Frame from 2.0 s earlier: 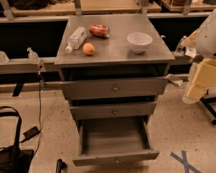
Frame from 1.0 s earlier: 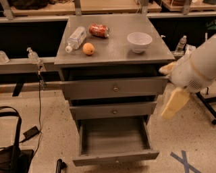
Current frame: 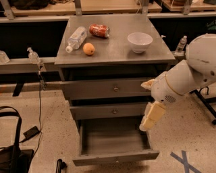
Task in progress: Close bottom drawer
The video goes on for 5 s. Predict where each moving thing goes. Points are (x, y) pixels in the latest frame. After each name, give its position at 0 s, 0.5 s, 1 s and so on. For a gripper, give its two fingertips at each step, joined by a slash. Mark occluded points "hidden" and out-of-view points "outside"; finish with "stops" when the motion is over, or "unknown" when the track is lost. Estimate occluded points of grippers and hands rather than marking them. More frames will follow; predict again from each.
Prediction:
robot gripper with yellow fingers: (141, 85)/(142, 129) (134, 92)/(134, 135) (126, 98)/(126, 141) (123, 109)/(124, 150) (129, 127)/(133, 165) (130, 127)/(133, 165) (137, 129)/(138, 165) (139, 134)/(139, 167) (137, 134)/(138, 167) (133, 136)/(134, 167) (130, 135)/(132, 164)

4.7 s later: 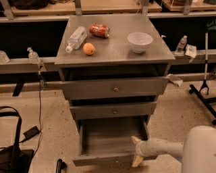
robot gripper with yellow fingers: (131, 137)/(133, 166) (130, 134)/(131, 163) (129, 132)/(131, 160) (129, 130)/(130, 159) (129, 130)/(131, 159) (129, 131)/(131, 159) (128, 132)/(131, 159) (128, 137)/(130, 156) (128, 137)/(129, 155) (128, 135)/(129, 154) (128, 133)/(129, 154)

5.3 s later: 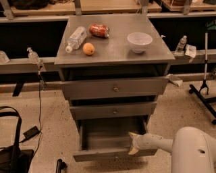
grey drawer with metal knob: (114, 139) (114, 139) (114, 139) (114, 139) (114, 139) (114, 139) (114, 139) (114, 138) (114, 138) (114, 137) (114, 134)
robot gripper with yellow fingers: (129, 132)/(129, 154) (130, 132)/(131, 158) (132, 131)/(133, 160) (130, 141)/(131, 158) (131, 150)/(131, 157) (132, 157)/(132, 159) (131, 160)/(131, 163) (130, 156)/(130, 158) (130, 155)/(130, 157) (129, 154)/(129, 156) (129, 150)/(129, 152)

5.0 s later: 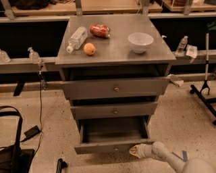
robot gripper with yellow fingers: (129, 150)/(129, 152) (129, 151)/(129, 153) (130, 152)/(130, 154) (130, 152)/(130, 154) (130, 149)/(130, 151) (130, 148)/(130, 149) (129, 146)/(129, 148) (129, 145)/(129, 147) (129, 145)/(129, 146) (129, 144)/(129, 146) (128, 143)/(128, 145)

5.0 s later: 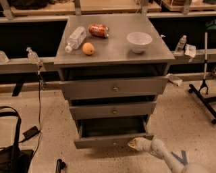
robot gripper with yellow fingers: (128, 143)/(128, 145) (127, 144)/(127, 146) (123, 146)/(123, 148) (123, 148)/(123, 150) (122, 150)/(122, 152) (121, 150)/(121, 152) (119, 149)/(119, 151) (117, 147)/(117, 149) (118, 145)/(118, 147) (117, 143)/(117, 145) (117, 141)/(117, 143)

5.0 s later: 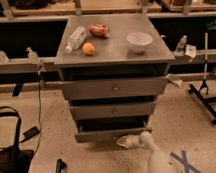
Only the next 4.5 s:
grey drawer with metal knob: (113, 126) (113, 125) (113, 125) (113, 125) (113, 125) (113, 125) (113, 123) (112, 122) stops
robot gripper with yellow fingers: (117, 141)/(117, 143) (117, 139)/(117, 140) (119, 140)/(119, 142) (122, 143)/(122, 145) (122, 141)/(122, 143) (121, 137)/(121, 139) (122, 134)/(122, 136) (121, 132)/(121, 134) (120, 130)/(120, 131) (119, 129)/(119, 131)

